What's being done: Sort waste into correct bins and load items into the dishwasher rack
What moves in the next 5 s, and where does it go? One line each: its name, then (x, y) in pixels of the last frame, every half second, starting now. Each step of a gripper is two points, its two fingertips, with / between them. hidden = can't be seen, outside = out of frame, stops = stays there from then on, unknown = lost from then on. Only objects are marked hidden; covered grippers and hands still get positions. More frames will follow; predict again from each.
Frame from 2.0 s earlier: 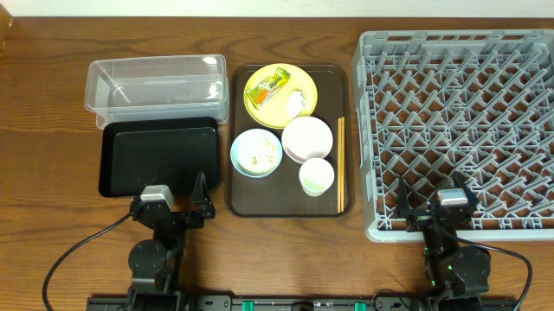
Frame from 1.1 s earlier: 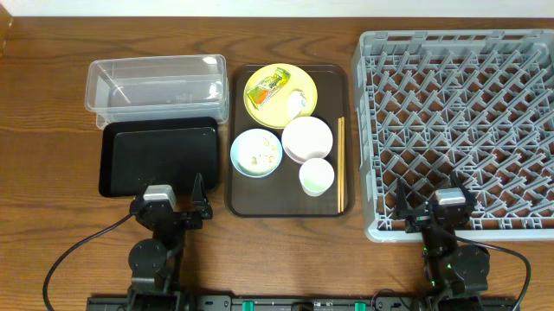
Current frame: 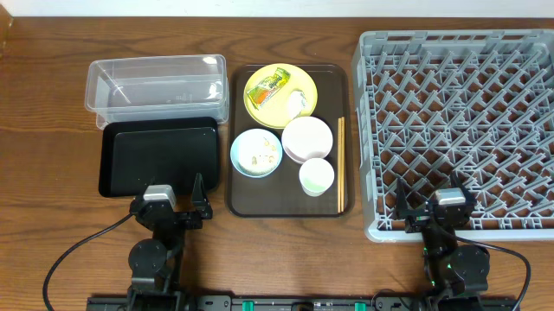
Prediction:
robot's left gripper: (155, 180)/(197, 176) (155, 180)/(197, 176) (156, 181)/(196, 175) (162, 184)/(201, 176) (169, 174)/(211, 165) (173, 174)/(217, 164) (171, 147)/(212, 133) (193, 107)/(236, 99) (206, 79)/(249, 76) (264, 76)/(302, 81) (275, 88)/(311, 94)
robot's right gripper: (399, 180)/(448, 174) (400, 179)/(450, 174) (401, 179)/(450, 175) (404, 176)/(454, 173) (404, 167)/(454, 165) (401, 160)/(451, 157) (400, 161)/(449, 158) stops

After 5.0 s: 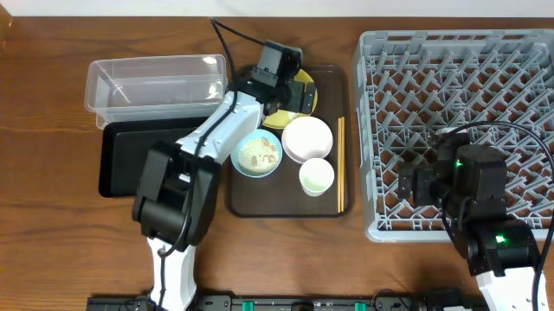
crumpled white tissue: (296, 103) hidden hidden hidden hidden (198, 57) (206, 96) hidden hidden (200, 104) (200, 104)
robot's left gripper: (275, 89)/(310, 95) (279, 96)/(305, 101) (289, 100)/(302, 102) (294, 102)/(295, 103) (245, 51)/(246, 51) (180, 55)/(186, 54) (180, 63)/(209, 61) (233, 60)/(264, 74) (249, 80)/(277, 95) (252, 78)/(280, 93) (253, 76)/(281, 91)

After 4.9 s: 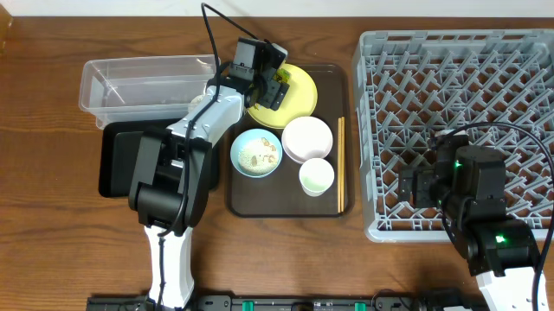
yellow-green snack wrapper: (268, 87) (269, 89) (270, 91) (246, 78) (198, 51) (196, 70) (195, 81) stops
robot's left gripper: (253, 74)/(281, 89) (256, 86)/(280, 97) (266, 96)/(272, 98) (260, 71)/(263, 72) (185, 61)/(192, 61) (166, 75)/(201, 73) (190, 108)/(226, 98) (254, 140)/(290, 141) (279, 165)/(314, 172) (290, 174)/(314, 179) (301, 176)/(305, 177)

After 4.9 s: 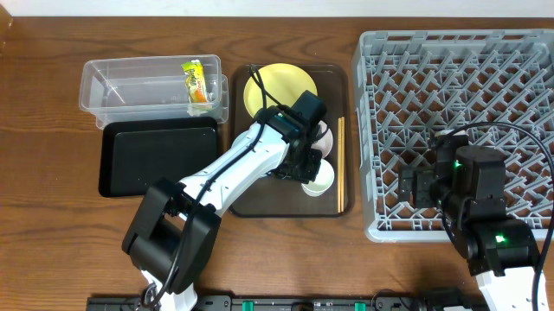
white cup: (316, 176) (315, 166) (311, 129) (326, 113) (331, 117) (334, 120) (337, 122) (340, 125) (338, 130) (357, 125) (413, 115)
robot's left gripper: (299, 176)/(307, 177) (304, 178)/(305, 178) (289, 125)/(290, 125) (305, 112)/(306, 112) (311, 117)/(311, 117) (322, 126)/(322, 126) (322, 126)/(322, 126) (321, 126)/(323, 125) (307, 127)/(317, 124) (256, 148)/(273, 144) (235, 147)/(254, 144)
robot's right gripper: (399, 168)/(447, 164) (399, 167)/(448, 164) (388, 144)/(435, 137) (341, 152)/(368, 123) (336, 155)/(351, 110) (338, 153)/(349, 110) (339, 148)/(347, 117) (339, 148)/(347, 118) (339, 150)/(347, 125) (354, 139)/(372, 128) (407, 128)/(435, 125)

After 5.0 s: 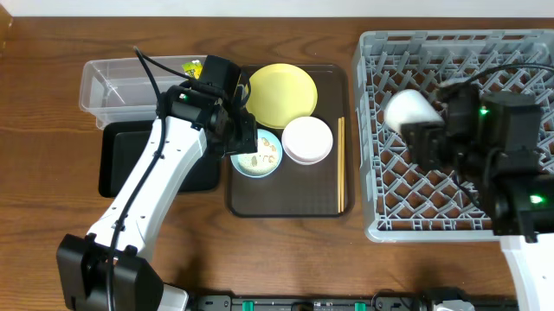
white cup: (413, 115) (461, 155) (465, 167) (470, 178) (465, 186) (469, 181) stops
pale pink bowl: (307, 140) (307, 140) (307, 140) (307, 140) (307, 140) (307, 140) (307, 140) (307, 140) (306, 137) (313, 117) (352, 28)
yellow plate: (280, 96) (280, 96) (280, 96) (280, 96) (280, 96) (280, 96) (280, 96) (280, 96) (275, 95) (271, 95) (269, 95)
robot's left gripper: (235, 147)/(254, 144) (234, 147)/(253, 144) (234, 146)/(253, 144) (234, 146)/(253, 144) (234, 146)/(253, 144) (214, 152)/(236, 149) (176, 158)/(199, 148) (162, 162)/(185, 151) stops
robot's right gripper: (407, 128)/(435, 125) (454, 156)/(482, 165) (466, 167)/(494, 177) (468, 173)/(495, 183) (453, 173)/(499, 190) (442, 129)/(483, 142) (331, 96)/(364, 84) (309, 120)/(329, 113) (324, 130)/(326, 130) (328, 122)/(328, 122) (392, 14)/(392, 14)

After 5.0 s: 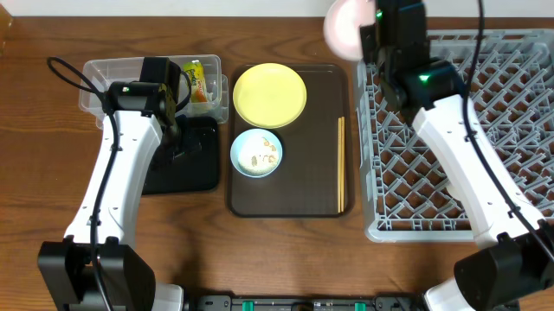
pale pink bowl: (352, 28) (389, 39) (425, 51) (461, 63) (441, 76) (428, 84) hidden (425, 84) stops
robot's left gripper: (162, 163)/(185, 152) (162, 163)/(185, 152) (162, 164)/(184, 153) (161, 164)/(184, 153) (161, 164)/(184, 153) (160, 166)/(186, 153) (168, 162)/(195, 151) (228, 146)/(260, 144) (252, 149)/(281, 151) (256, 159)/(283, 161) (260, 164)/(277, 167)
robot's right gripper: (392, 14)/(392, 14) outside (482, 23)/(482, 23) (472, 56)/(472, 56) (414, 69)/(434, 59) (370, 58)/(408, 50) (334, 98)/(365, 93) (386, 109)/(427, 111) (408, 111)/(454, 116) stops

